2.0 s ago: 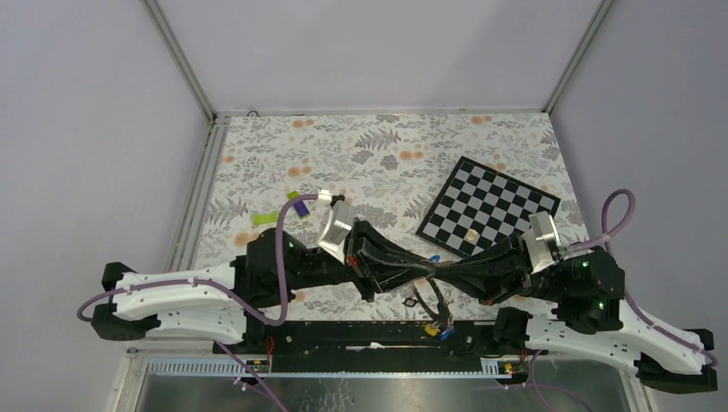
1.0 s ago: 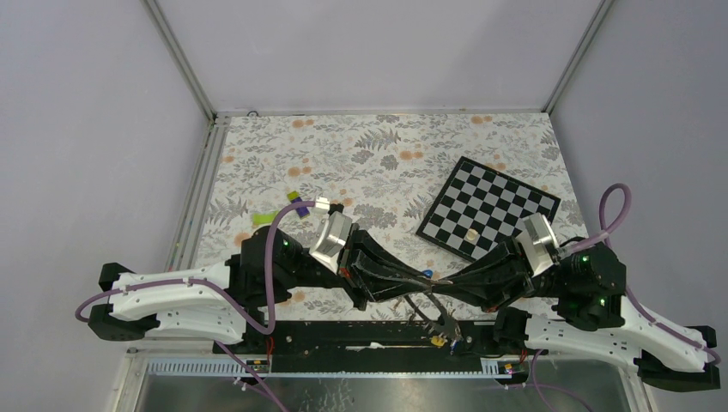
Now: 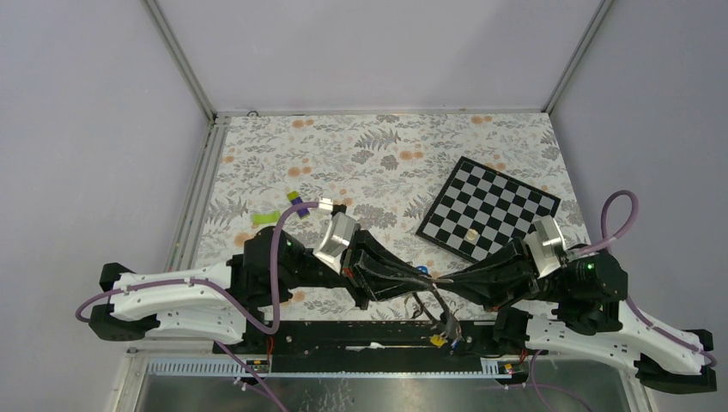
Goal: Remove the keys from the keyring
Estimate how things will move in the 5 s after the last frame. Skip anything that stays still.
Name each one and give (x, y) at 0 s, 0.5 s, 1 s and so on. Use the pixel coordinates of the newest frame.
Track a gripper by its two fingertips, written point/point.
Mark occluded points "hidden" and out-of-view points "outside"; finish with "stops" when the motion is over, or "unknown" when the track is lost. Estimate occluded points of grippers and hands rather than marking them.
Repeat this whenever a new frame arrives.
large metal keyring with tagged keys: (437, 310) (436, 302) (436, 295) (436, 287) (434, 273) (432, 267) (416, 286) (410, 306) (414, 320) (435, 313) (421, 328)
robot's left gripper: (433, 284)/(433, 284) (433, 281)/(433, 281) (432, 277)/(432, 277) (429, 271)/(429, 271) (428, 263)/(428, 263) (428, 258)/(428, 258) (420, 267)/(420, 267) (421, 277)/(421, 277) (429, 296)/(429, 296) stops
robot's right gripper: (435, 278)/(435, 278) (437, 272)/(437, 272) (438, 263)/(438, 263) (436, 253)/(436, 253) (435, 237)/(435, 237) (432, 231)/(432, 231) (446, 229)/(444, 224) (452, 259)/(450, 243) (431, 276)/(432, 256) (438, 287)/(437, 267) (435, 288)/(433, 271)

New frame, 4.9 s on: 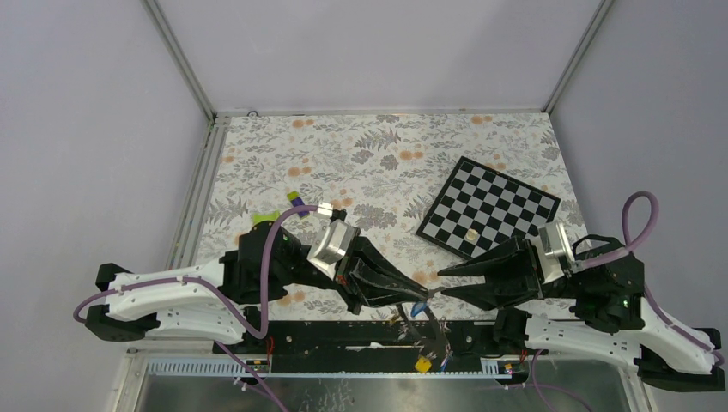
large metal keyring with tagged keys: (421, 330) (419, 317) (423, 317) (431, 316) (438, 313) (438, 311) (437, 303) (433, 304) (428, 312) (429, 314) (428, 319)
robot's right gripper: (438, 288)/(435, 270) (432, 298)/(428, 281) (425, 296)/(421, 281) (423, 291)/(422, 286) (433, 287)/(433, 286) (439, 280)/(438, 279) (441, 270)/(441, 269) (444, 269)/(441, 259) (447, 291)/(442, 269) (429, 292)/(425, 272) (428, 294)/(425, 275)

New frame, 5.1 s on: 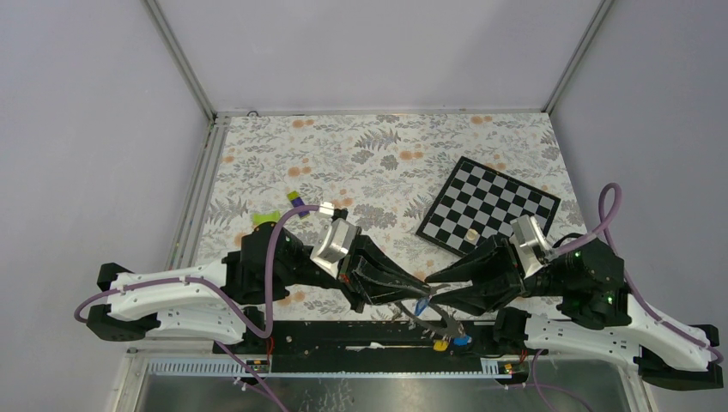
large metal keyring with tagged keys: (429, 319) (425, 315) (428, 318) (439, 307) (436, 306) (421, 311) (413, 307) (409, 315) (419, 310) (411, 309) (418, 309)
robot's right gripper: (427, 296)/(423, 277) (423, 291)/(422, 286) (432, 289)/(432, 288) (441, 286)/(441, 286) (443, 276)/(443, 276) (443, 286)/(440, 270) (435, 297)/(430, 275) (433, 296)/(428, 271) (436, 295)/(431, 268) (453, 289)/(447, 261) (443, 280)/(439, 259)

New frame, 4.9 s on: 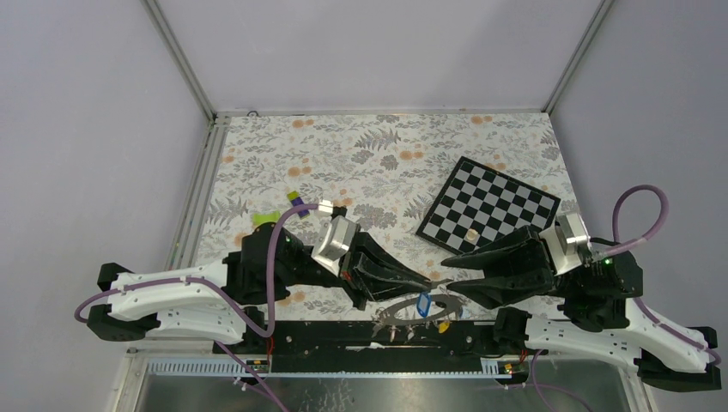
large metal keyring with tagged keys: (417, 311) (421, 301) (415, 300) (415, 301) (418, 303) (415, 307) (409, 315) (412, 322) (414, 326) (412, 328) (407, 324)
robot's left gripper: (432, 287)/(432, 287) (434, 279)/(434, 279) (433, 271)/(433, 278) (434, 269)/(434, 279) (442, 275)/(442, 282) (442, 278)/(442, 278) (436, 291)/(436, 291) (434, 305)/(434, 305) (434, 307)/(434, 307) (434, 305)/(434, 305) (435, 299)/(435, 299)
robot's right gripper: (445, 281)/(440, 259) (439, 266)/(439, 265) (437, 264)/(437, 264) (436, 263)/(436, 263) (436, 263)/(436, 263) (436, 263)/(436, 262) (452, 269)/(452, 246) (425, 270)/(428, 248) (433, 298)/(430, 272) (429, 312)/(423, 287) (437, 330)/(427, 306)

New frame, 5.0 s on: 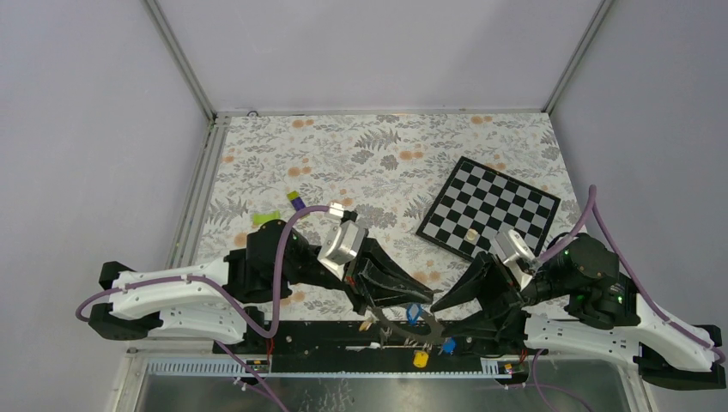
large metal keyring with tagged keys: (406, 323) (425, 318) (407, 321) (426, 319) (410, 315) (397, 322) (425, 312) (418, 316) (413, 315) (415, 315) (413, 324)
robot's right gripper: (438, 331)/(428, 307) (435, 295)/(432, 274) (413, 294)/(411, 273) (422, 299)/(417, 275) (419, 298)/(415, 277) (418, 305)/(412, 283) (415, 306)/(410, 287) (419, 309)/(413, 288) (423, 312)/(416, 292) (435, 300)/(430, 278) (431, 302)/(425, 278)

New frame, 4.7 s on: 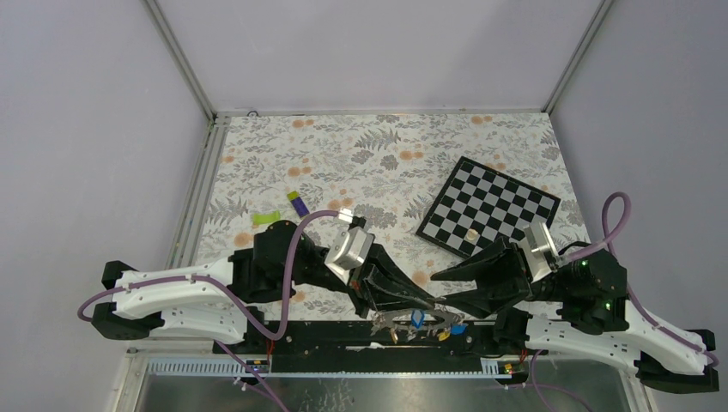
large metal keyring with tagged keys: (417, 319) (409, 329) (408, 334) (408, 336) (402, 338) (395, 340) (399, 340) (406, 330) (407, 322) (409, 312) (405, 324)
robot's left gripper: (436, 306)/(436, 306) (435, 316)/(435, 316) (430, 326)/(430, 326) (431, 327)/(431, 327) (431, 326)/(431, 326) (432, 324)/(432, 324) (429, 322)/(429, 322) (428, 314)/(428, 314) stops
robot's right gripper: (433, 296)/(429, 274) (422, 308)/(415, 284) (421, 318)/(413, 293) (416, 320)/(407, 301) (417, 323)/(409, 308) (414, 324)/(408, 312) (412, 317)/(412, 316) (419, 303)/(418, 301) (421, 294)/(420, 293) (427, 284)/(427, 283) (430, 280)/(429, 277)

